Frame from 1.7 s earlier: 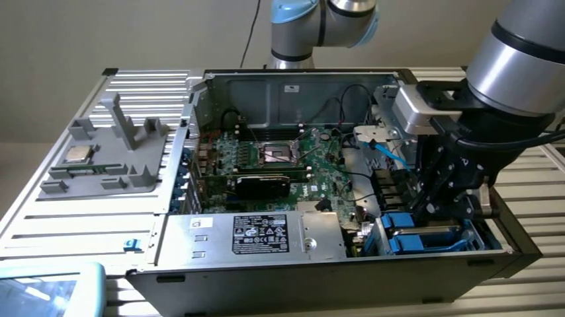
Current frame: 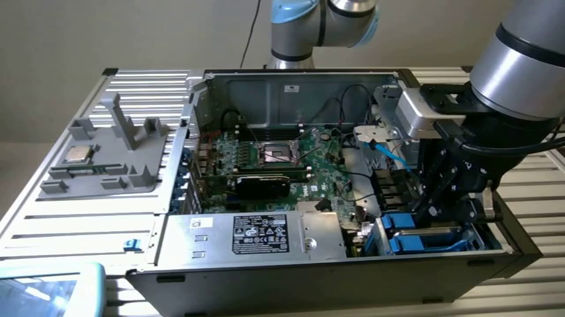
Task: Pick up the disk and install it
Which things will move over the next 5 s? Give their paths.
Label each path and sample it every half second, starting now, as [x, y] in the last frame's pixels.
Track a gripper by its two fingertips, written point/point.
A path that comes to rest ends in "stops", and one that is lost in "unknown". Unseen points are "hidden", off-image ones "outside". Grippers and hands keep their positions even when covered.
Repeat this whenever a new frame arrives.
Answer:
gripper: [422, 212]/[424, 216] [423, 212]/[424, 216] [422, 211]/[426, 218] [424, 205]/[429, 215] [432, 195]/[437, 206] [440, 187]/[446, 198] [449, 184]/[455, 195] [449, 185]/[456, 195] [450, 185]/[456, 195] [450, 185]/[457, 195] [453, 189]/[455, 191]

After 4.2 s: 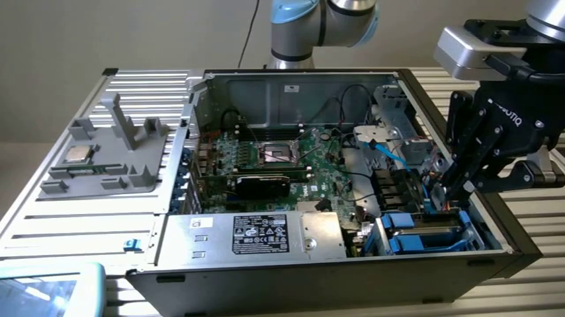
gripper: [450, 185]/[456, 195] [451, 185]/[457, 195] [454, 190]/[454, 190] [454, 190]/[455, 190] [455, 190]/[455, 191] [455, 190]/[455, 191] [451, 186]/[451, 187] stops

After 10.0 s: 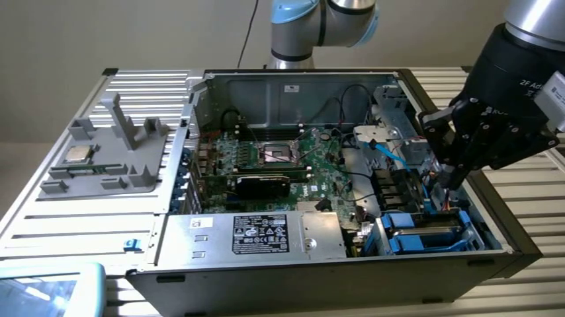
gripper: [448, 182]/[448, 182] [448, 182]/[448, 182] [448, 182]/[449, 182] [448, 182]/[449, 182] [448, 182]/[449, 182] [448, 188]/[449, 188] [446, 194]/[447, 194] [444, 200]/[445, 200] [440, 204]/[440, 204] [435, 208]/[435, 207] [434, 209]/[434, 209]

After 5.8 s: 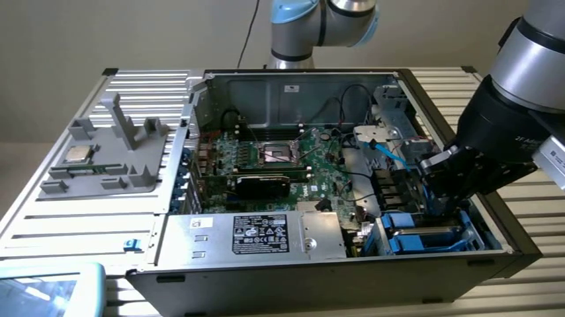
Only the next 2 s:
gripper: [442, 207]/[442, 207] [441, 208]/[442, 208] [448, 198]/[448, 198] [449, 184]/[449, 184] [447, 169]/[448, 169]

